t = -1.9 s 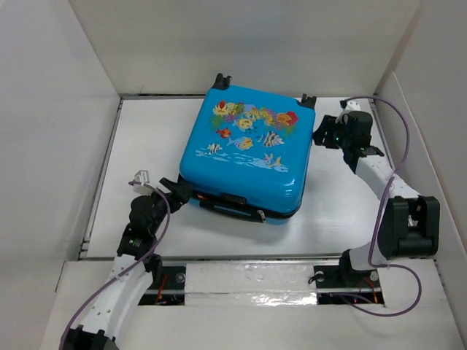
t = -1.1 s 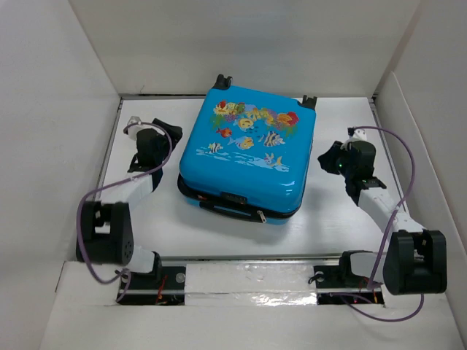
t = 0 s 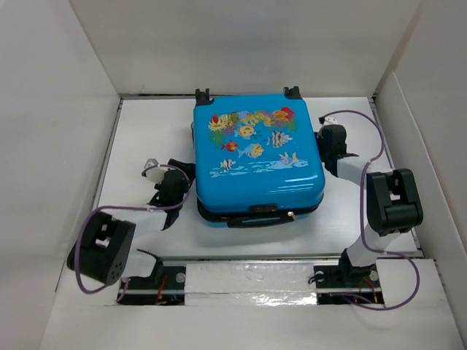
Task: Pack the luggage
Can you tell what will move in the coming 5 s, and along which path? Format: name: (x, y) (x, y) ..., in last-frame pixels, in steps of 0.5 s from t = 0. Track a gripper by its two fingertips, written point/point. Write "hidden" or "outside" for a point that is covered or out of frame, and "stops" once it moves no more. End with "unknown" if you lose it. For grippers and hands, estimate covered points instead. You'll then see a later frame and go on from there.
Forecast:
blue suitcase with fish pictures: (258, 158) (247, 159) (242, 160) (242, 161) (240, 164) (237, 163) (236, 163) (236, 168) stops
robot's left gripper: (184, 178)/(194, 164) (165, 130)/(177, 113) (162, 96)/(178, 79) (180, 106)/(193, 91) (184, 100)/(188, 92) (178, 88)/(183, 80) (177, 86)/(183, 76) (168, 104)/(175, 95) (171, 116)/(178, 108) (174, 113)/(181, 105) (175, 112)/(182, 104)
robot's right gripper: (303, 152)/(306, 152) (293, 142)/(305, 142) (302, 138)/(322, 139) (305, 147)/(326, 146) (303, 153)/(324, 151) (300, 148)/(321, 146) (296, 134)/(316, 133) (294, 137)/(313, 136) (294, 141)/(314, 139) (292, 145)/(312, 141) (293, 153)/(295, 152)

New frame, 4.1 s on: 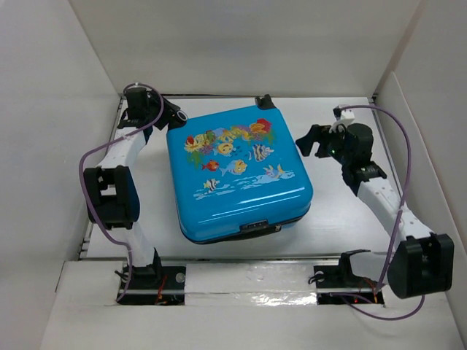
blue suitcase with fish pictures: (238, 171) (238, 171) (238, 170) (238, 170) (238, 170) (238, 170) (240, 167) (248, 157) (252, 151) (253, 149) (267, 139)
robot's left gripper: (173, 117)/(179, 109) (175, 113)/(181, 104) (176, 112)/(182, 104) (163, 110)/(179, 94) (163, 165)/(164, 163) (175, 194)/(176, 193) (183, 199)/(184, 197) (194, 195)/(195, 194) (229, 214)/(231, 214) (235, 213)/(237, 213) (255, 203)/(257, 204)
robot's right gripper: (296, 140)/(315, 139) (291, 147)/(311, 143) (285, 159)/(287, 158) (262, 196)/(262, 196) (267, 233)/(267, 233) (273, 233)/(281, 230) (280, 219)/(282, 219) (301, 197)/(301, 197) (310, 178)/(310, 178) (285, 202)/(285, 202) (261, 212)/(261, 212)

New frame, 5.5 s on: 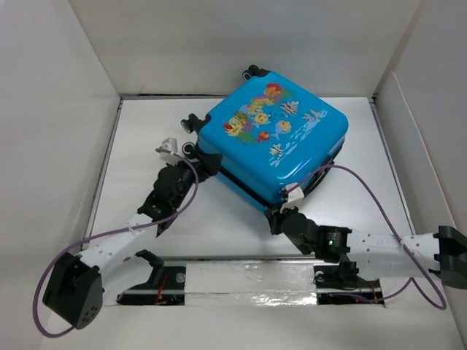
blue suitcase with fish pictures: (271, 141) (271, 142) (271, 142) (272, 143) (275, 143) (285, 140) (294, 139) (296, 145) (296, 145) (295, 138) (280, 126)
robot's left gripper: (203, 162)/(222, 155) (184, 131)/(201, 113) (187, 124)/(200, 110) (189, 128)/(196, 117) (209, 168)/(219, 162) (234, 169)/(245, 167) (243, 163)/(261, 164) (192, 107)/(213, 105) (209, 117)/(225, 127) (216, 121)/(226, 127) (212, 155)/(224, 156)
robot's right gripper: (263, 211)/(263, 211) (260, 215)/(260, 215) (259, 216)/(259, 216) (268, 213)/(268, 213) (297, 193)/(297, 193) (244, 207)/(244, 207) (263, 205)/(263, 205) (271, 216)/(271, 216) (271, 216)/(271, 216) (277, 209)/(277, 209) (309, 174)/(309, 174)

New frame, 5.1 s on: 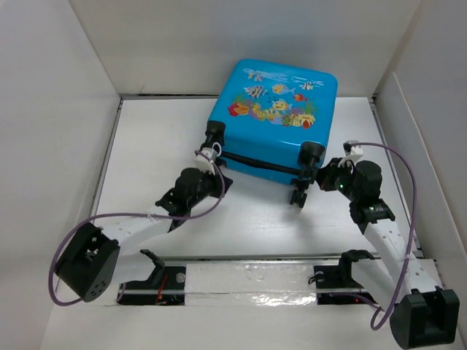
blue suitcase with fish pictures: (273, 122) (268, 124) (268, 124) (273, 124) (275, 125) (275, 125) (275, 124) (273, 122) (275, 122) (289, 127) (291, 131)
robot's left gripper: (229, 179)/(232, 179) (263, 178)/(267, 181) (277, 191)/(287, 199) (311, 190)/(318, 196) (279, 169)/(293, 178) (194, 157)/(218, 153) (204, 153)/(222, 151) (210, 153)/(227, 152) (219, 154)/(234, 152) (247, 171)/(260, 172) (251, 176)/(261, 177)
robot's right gripper: (310, 171)/(310, 171) (283, 188)/(283, 188) (285, 195)/(296, 194) (303, 193)/(311, 194) (294, 193)/(306, 193) (297, 189)/(308, 190) (301, 179)/(311, 179) (303, 176)/(305, 176) (264, 178)/(264, 178) (244, 175)/(244, 175) (244, 193)/(247, 192)

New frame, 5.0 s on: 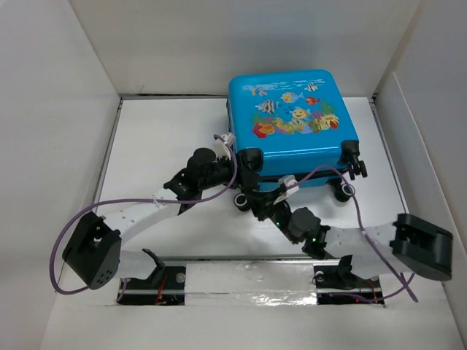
robot's left gripper: (251, 176)/(261, 177) (251, 175)/(261, 177) (252, 177)/(261, 178) (252, 177)/(261, 179) (257, 178)/(266, 180) (264, 176)/(272, 176) (253, 174)/(267, 177) (228, 178)/(230, 178) (247, 196)/(255, 198) (253, 193)/(263, 196) (258, 193)/(260, 194)
robot's right gripper: (244, 193)/(247, 192) (283, 192)/(296, 192) (288, 183)/(296, 182) (288, 181)/(293, 180) (273, 187)/(273, 187) (244, 183)/(244, 183) (236, 199)/(250, 196) (247, 220)/(247, 220) (265, 204)/(283, 198) (254, 185)/(277, 179) (251, 189)/(274, 183)

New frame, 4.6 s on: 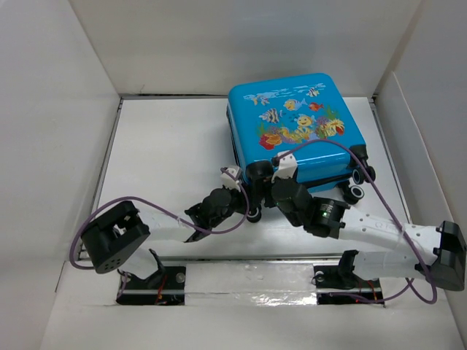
robot's left gripper: (254, 193)/(261, 195) (257, 193)/(259, 193) (241, 189)/(243, 189) (216, 161)/(219, 160) (225, 177)/(232, 178) (233, 188)/(242, 193) (243, 182)/(245, 184) (233, 168)/(235, 168) (229, 185)/(238, 189) (235, 180)/(244, 186) (240, 178)/(242, 179)
robot's right gripper: (250, 186)/(273, 181) (252, 188)/(274, 183) (257, 189)/(276, 185) (255, 196)/(273, 189) (251, 198)/(269, 190) stops

